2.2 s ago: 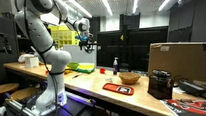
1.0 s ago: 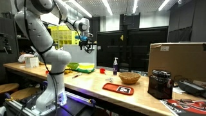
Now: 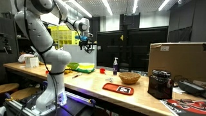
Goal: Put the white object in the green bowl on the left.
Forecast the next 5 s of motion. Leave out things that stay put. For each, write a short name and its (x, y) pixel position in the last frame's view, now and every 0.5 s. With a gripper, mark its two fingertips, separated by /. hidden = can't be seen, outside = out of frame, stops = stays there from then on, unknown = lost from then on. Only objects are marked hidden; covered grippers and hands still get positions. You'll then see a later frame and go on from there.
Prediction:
gripper: (87, 52)/(81, 50) (87, 52)/(81, 50) (87, 52)/(81, 50) (88, 54)/(82, 52) (91, 59)/(85, 57) (92, 59)/(85, 57) (97, 65)/(91, 62) (100, 68)/(95, 65) (100, 68)/(95, 65) (100, 68)/(95, 65) (101, 71)/(97, 67)

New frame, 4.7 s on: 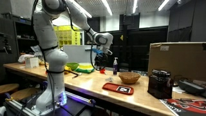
gripper: (99, 69)/(95, 65) (103, 72)/(100, 69) (110, 72)/(107, 71) (110, 72)/(107, 71) (110, 75)/(107, 73) (108, 77)/(106, 75) (108, 80)/(106, 78) (108, 82)/(106, 79) (111, 81)/(108, 78) stops

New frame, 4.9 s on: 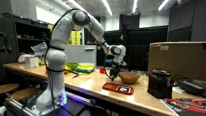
small white plastic object: (110, 79) (106, 72) (101, 65) (96, 59) (93, 56) (92, 55) (90, 55) (86, 56) (83, 57) (79, 58) (76, 59)
gripper: (112, 81)/(110, 79) (110, 75)/(107, 74) (104, 68)/(102, 67) (99, 61)/(96, 61) (96, 58)/(93, 58) (95, 58)/(90, 57) (93, 58)/(88, 57) (90, 58)/(85, 57) (84, 60)/(79, 59) (79, 61)/(74, 60) (79, 61)/(74, 60)

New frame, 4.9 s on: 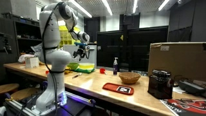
small white plastic object: (76, 59) (76, 59) (76, 59) (75, 58) (74, 57) (73, 59) (72, 61) (71, 63) (71, 63) stops
gripper: (79, 61)/(74, 60) (79, 61)/(74, 60) (79, 61)/(74, 60) (80, 61)/(75, 60) (78, 59)/(73, 58) (75, 59)/(70, 58) (74, 62)/(70, 61) (73, 63)/(69, 62) stops

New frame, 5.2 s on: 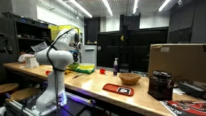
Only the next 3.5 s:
gripper: (73, 64)/(70, 63) (74, 64)/(70, 63) (75, 62)/(70, 61) (77, 57)/(72, 57) (82, 55)/(77, 56) (85, 52)/(79, 53) (86, 49)/(80, 50) (84, 46)/(78, 47)

